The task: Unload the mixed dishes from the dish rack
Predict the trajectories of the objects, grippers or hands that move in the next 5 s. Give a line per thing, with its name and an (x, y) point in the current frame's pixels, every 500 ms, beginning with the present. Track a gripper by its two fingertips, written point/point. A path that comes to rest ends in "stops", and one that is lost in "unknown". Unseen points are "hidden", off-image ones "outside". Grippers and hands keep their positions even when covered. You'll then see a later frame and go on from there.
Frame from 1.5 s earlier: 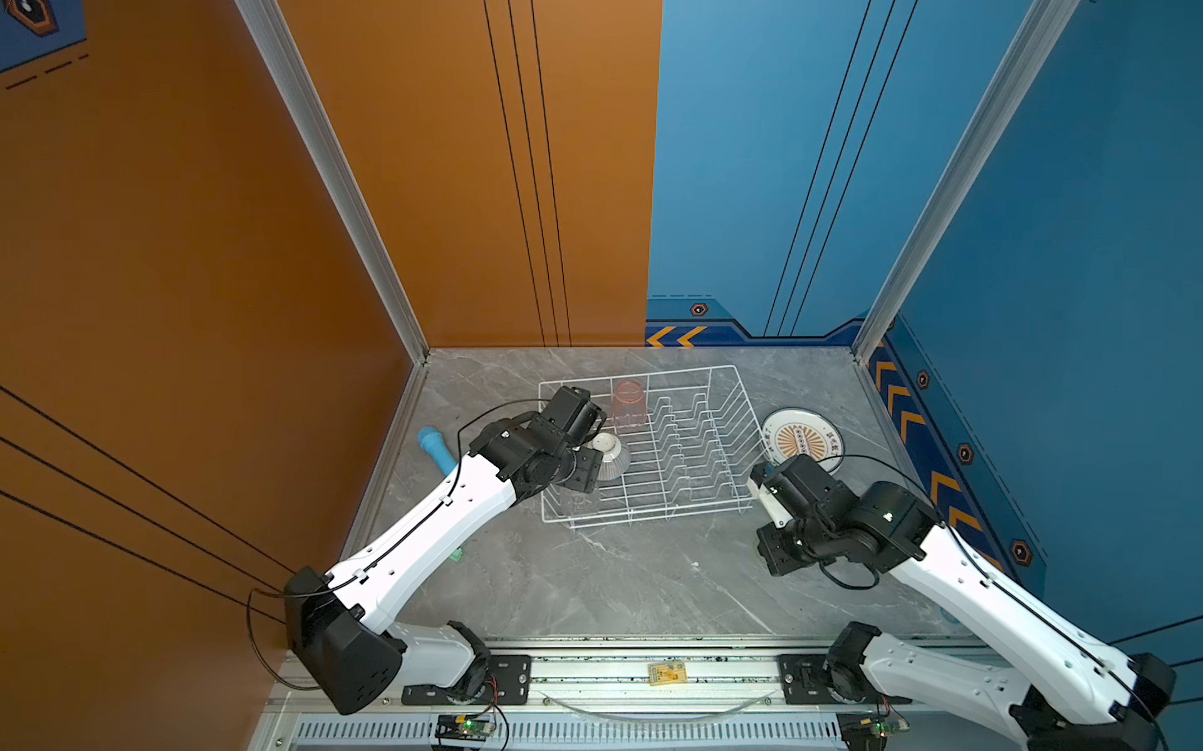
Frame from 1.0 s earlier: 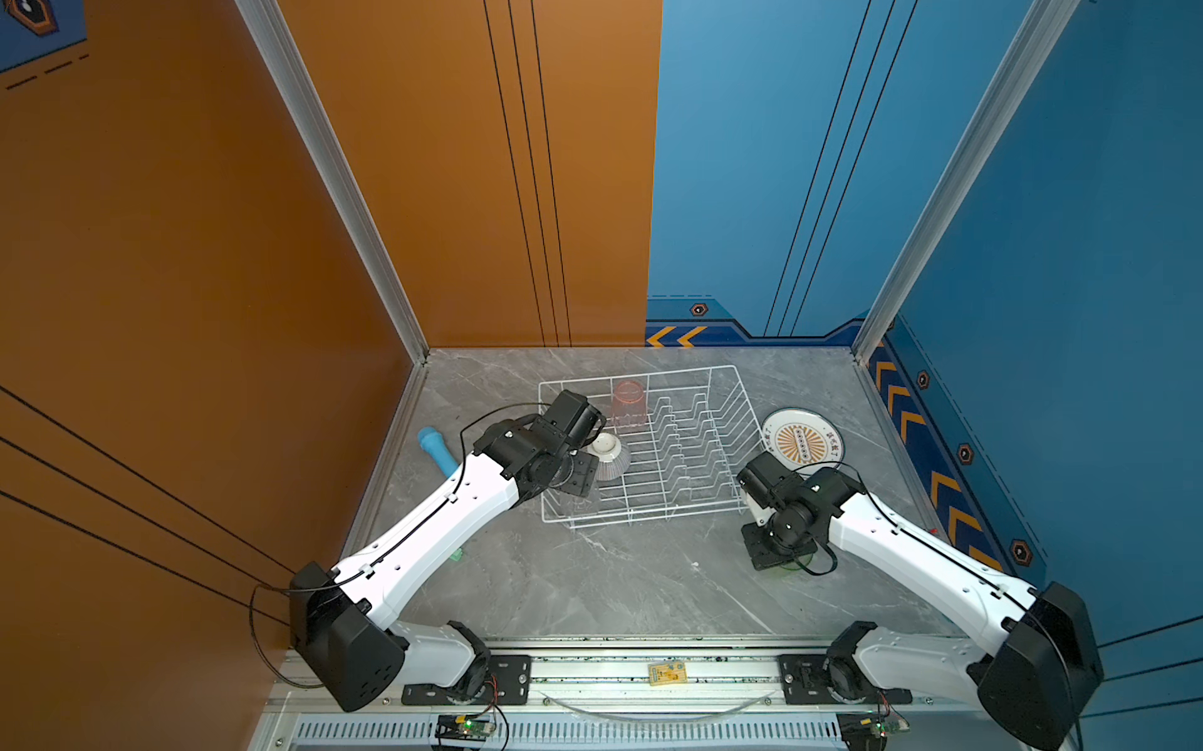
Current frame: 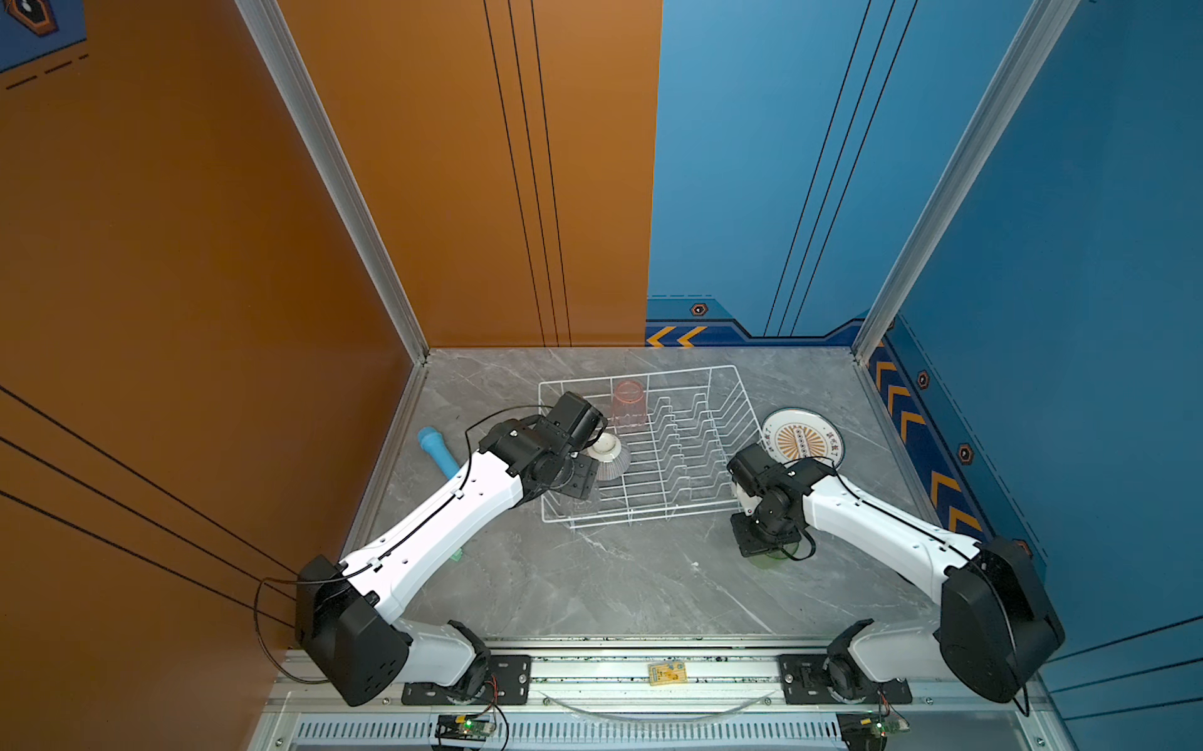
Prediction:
robot's left gripper: (543, 465)/(583, 478) (543, 468)/(583, 480) (548, 475)/(587, 488) (549, 480)/(587, 492) (561, 483)/(597, 494) (564, 482)/(599, 494) (566, 481)/(598, 492) (568, 480)/(601, 490) (575, 474)/(607, 481) (600, 460)/(629, 465) (625, 446)/(649, 450)
robot's right gripper: (750, 547)/(751, 547) (740, 547)/(762, 542) (733, 512)/(763, 507) (738, 505)/(768, 502) (740, 506)/(770, 502) (739, 504)/(770, 502) (736, 504)/(766, 501) (723, 504)/(751, 502) (695, 503)/(714, 502) (682, 496)/(692, 497) (679, 477)/(683, 476)

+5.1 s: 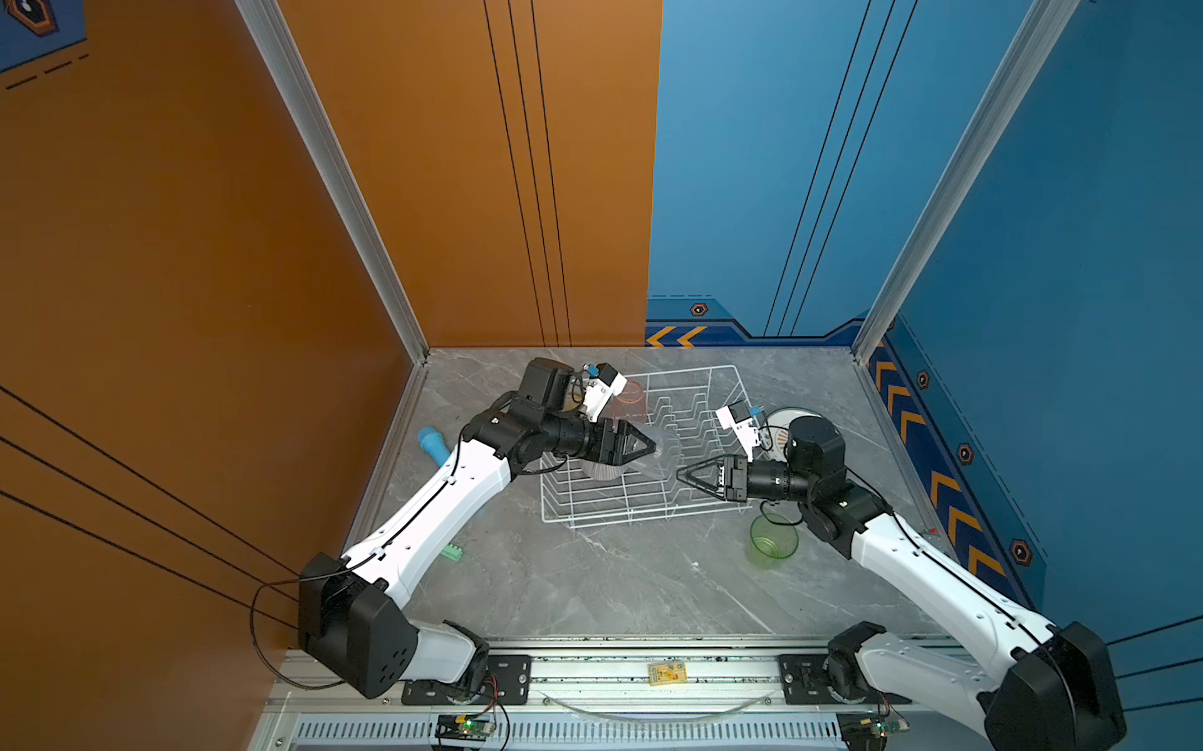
clear drinking glass: (656, 451) (666, 447) (676, 444) (684, 442) (686, 447) (684, 456) (684, 461) (688, 482) (694, 507) hidden hidden
robot's left gripper: (630, 445)/(653, 448) (650, 443)/(669, 446) (666, 438)/(683, 441) (675, 440)/(688, 441) (671, 442)/(684, 445) (663, 447)/(677, 452) (657, 442)/(674, 446) (631, 433)/(656, 438) (566, 450)/(603, 455) (555, 452)/(592, 458) (555, 452)/(592, 458)
robot's right gripper: (679, 474)/(682, 473) (680, 461)/(682, 460) (680, 454)/(680, 452) (682, 453)/(682, 452) (685, 458)/(685, 457) (684, 469)/(684, 468) (684, 471)/(684, 470) (688, 478)/(688, 477) (694, 520)/(695, 519) (692, 552)/(693, 551) (690, 564)/(691, 563)

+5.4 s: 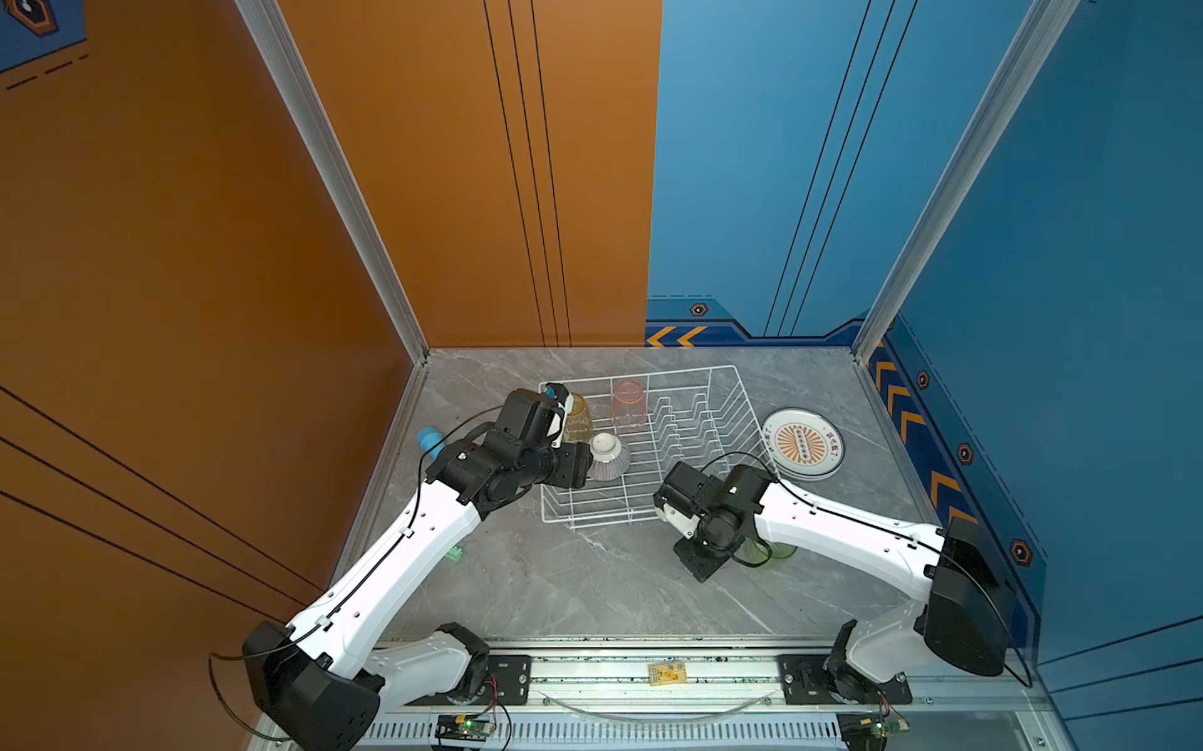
robot's right gripper: (696, 565)/(696, 564) (706, 561)/(707, 560) (707, 555)/(708, 555) (705, 553)/(706, 553) (702, 556)/(703, 555) (705, 562)/(706, 561) (703, 560)/(704, 559) (697, 553)/(698, 552) (691, 558)/(705, 545) (692, 565)/(716, 544) (691, 566)/(718, 544)

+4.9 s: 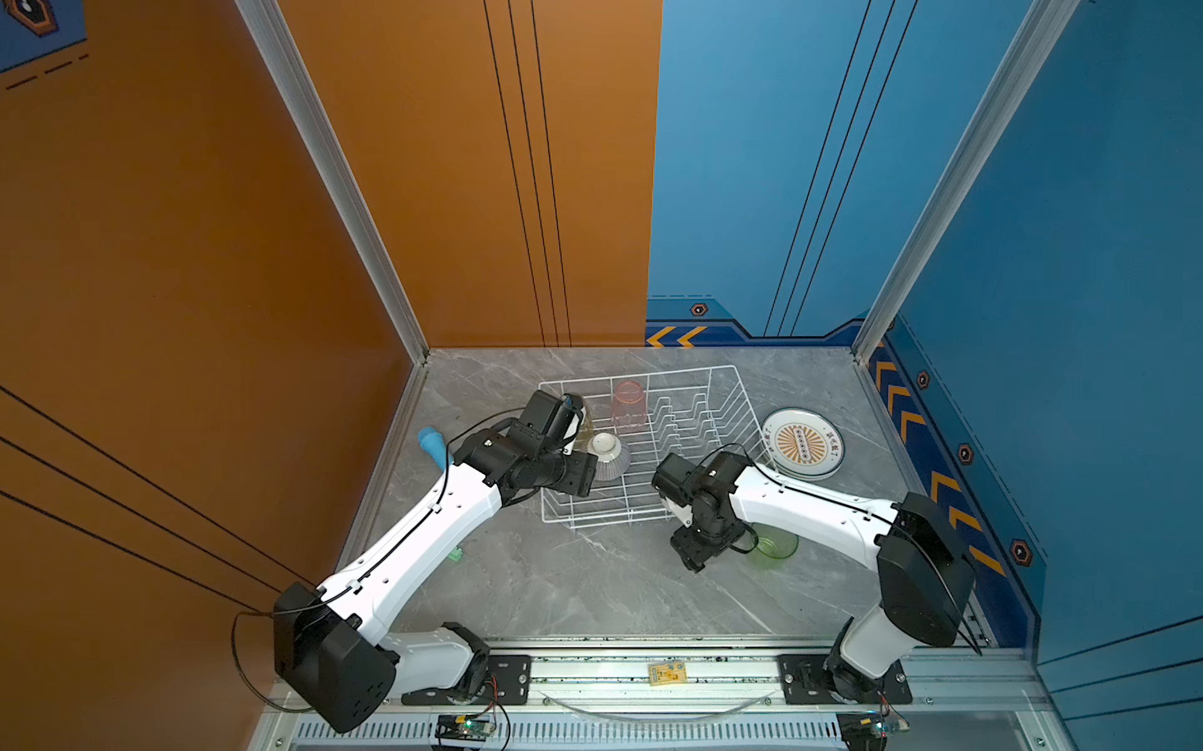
robot's left gripper: (557, 465)/(594, 475) (557, 465)/(594, 475) (557, 465)/(594, 475) (557, 465)/(594, 475) (558, 466)/(595, 477) (557, 467)/(594, 477) (570, 458)/(604, 469) (557, 413)/(592, 417) stops
robot's right gripper: (691, 566)/(718, 544) (693, 566)/(722, 543) (697, 568)/(726, 545) (700, 569)/(729, 546) (706, 574)/(736, 550) (694, 563)/(724, 540) (701, 502)/(733, 488) (703, 481)/(734, 471) stops

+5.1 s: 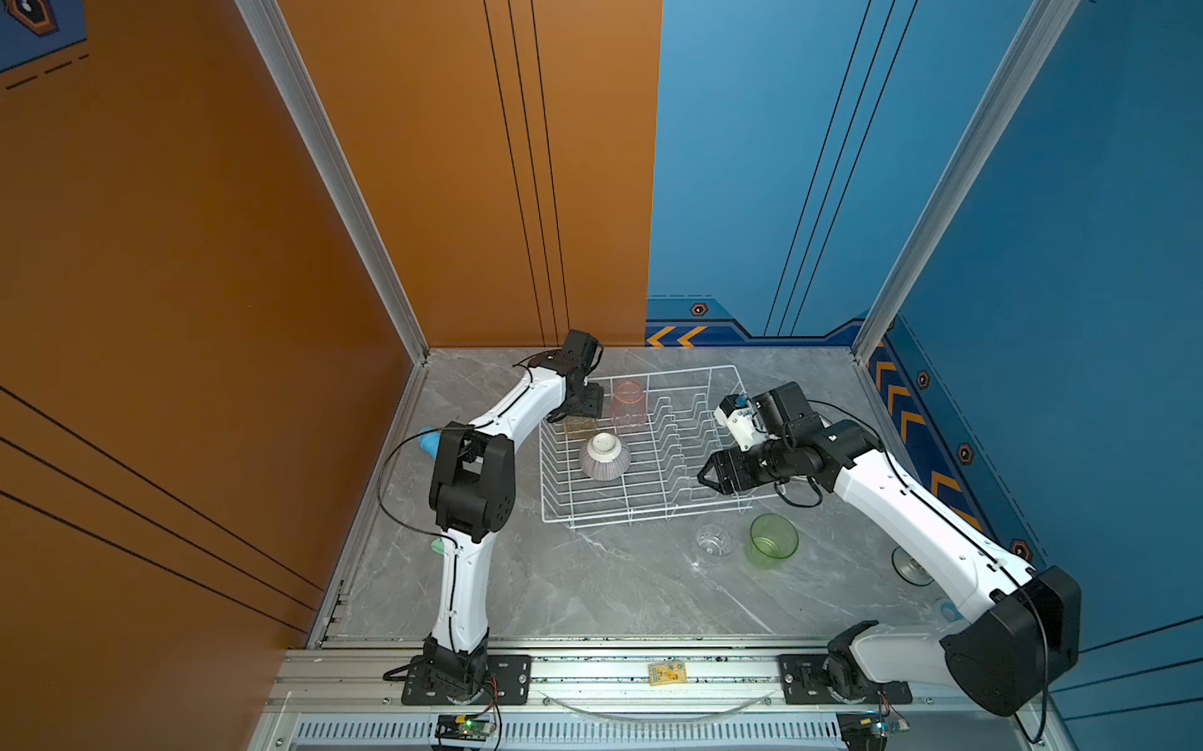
amber translucent tumbler: (575, 419) (573, 413) (585, 407) (616, 410) (646, 410) (668, 405) (678, 397) (681, 400) (681, 409) (676, 437) (680, 471)
robot's left gripper: (563, 407)/(594, 409) (559, 406)/(590, 407) (564, 397)/(596, 397) (593, 394)/(624, 396) (623, 400)/(652, 403) (648, 398)/(672, 399) (659, 390)/(680, 388) (660, 391)/(680, 391) (659, 399)/(681, 399) (628, 392)/(653, 392) (577, 396)/(612, 397)
robot's right gripper: (702, 478)/(731, 469) (700, 469)/(726, 465) (690, 462)/(708, 463) (684, 443)/(689, 448) (682, 421)/(681, 425) (680, 416)/(677, 418) (682, 406)/(681, 406) (684, 409)/(683, 409) (681, 420)/(681, 420) (678, 443)/(678, 442) (679, 478)/(679, 478)

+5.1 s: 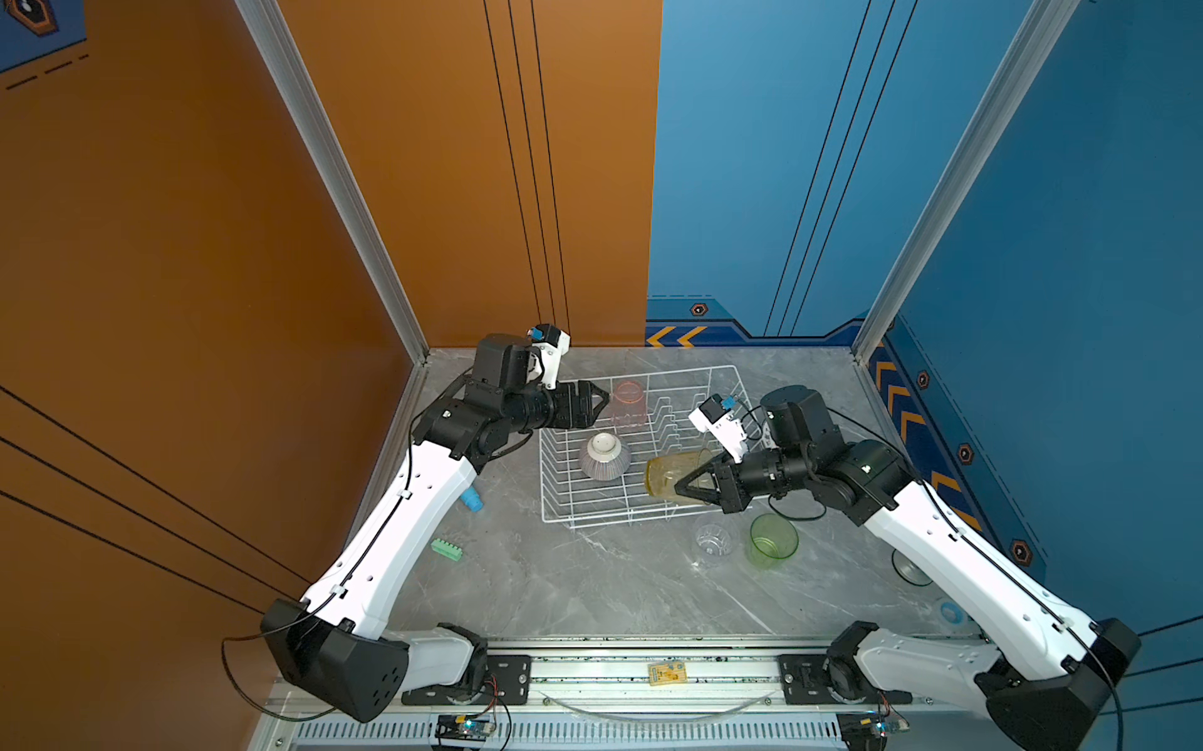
amber translucent tumbler: (680, 475) (677, 524) (672, 547) stops
robot's left gripper: (571, 397)/(607, 398) (549, 403)/(589, 405) (547, 403)/(586, 406) stops
robot's right gripper: (679, 487)/(679, 487) (675, 537)/(676, 537) (667, 567)/(668, 567) (663, 577)/(663, 576) (660, 566)/(660, 565) (657, 561)/(658, 560) (655, 555)/(655, 555) (655, 556)/(656, 555) (662, 565)/(662, 564) stops

